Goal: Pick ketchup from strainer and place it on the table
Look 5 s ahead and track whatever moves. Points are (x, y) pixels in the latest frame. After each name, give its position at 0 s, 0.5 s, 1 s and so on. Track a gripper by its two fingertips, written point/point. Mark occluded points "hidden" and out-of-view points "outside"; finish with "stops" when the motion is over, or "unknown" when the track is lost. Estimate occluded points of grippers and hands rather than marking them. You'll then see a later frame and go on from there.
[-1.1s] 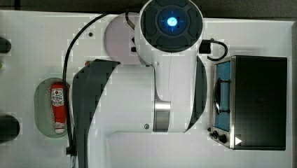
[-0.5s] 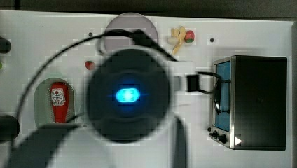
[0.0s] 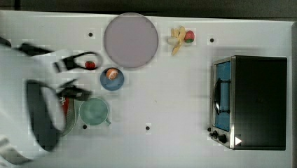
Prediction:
red ketchup bottle: (59, 106) (59, 106) (59, 106) (59, 106) (60, 106) (56, 104) (45, 96) (61, 82) (111, 64) (162, 65) (168, 80)
gripper: (84, 93)/(56, 84) (44, 115)/(17, 115) (49, 110)/(26, 111) (67, 110)/(47, 111) (69, 110)/(53, 110) (69, 110)/(56, 110) (50, 104)/(34, 101) (52, 93)/(34, 90) (114, 70)/(98, 63) (176, 70)/(161, 62) (176, 87)/(161, 80)

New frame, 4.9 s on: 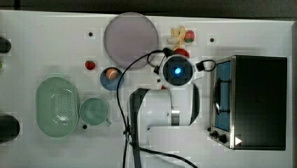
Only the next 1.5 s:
red ketchup bottle: (173, 76) (156, 90) (153, 95) (153, 96)
gripper: (180, 82)/(165, 75) (163, 98)/(150, 93) (162, 103)/(144, 97) (171, 85)/(151, 74)

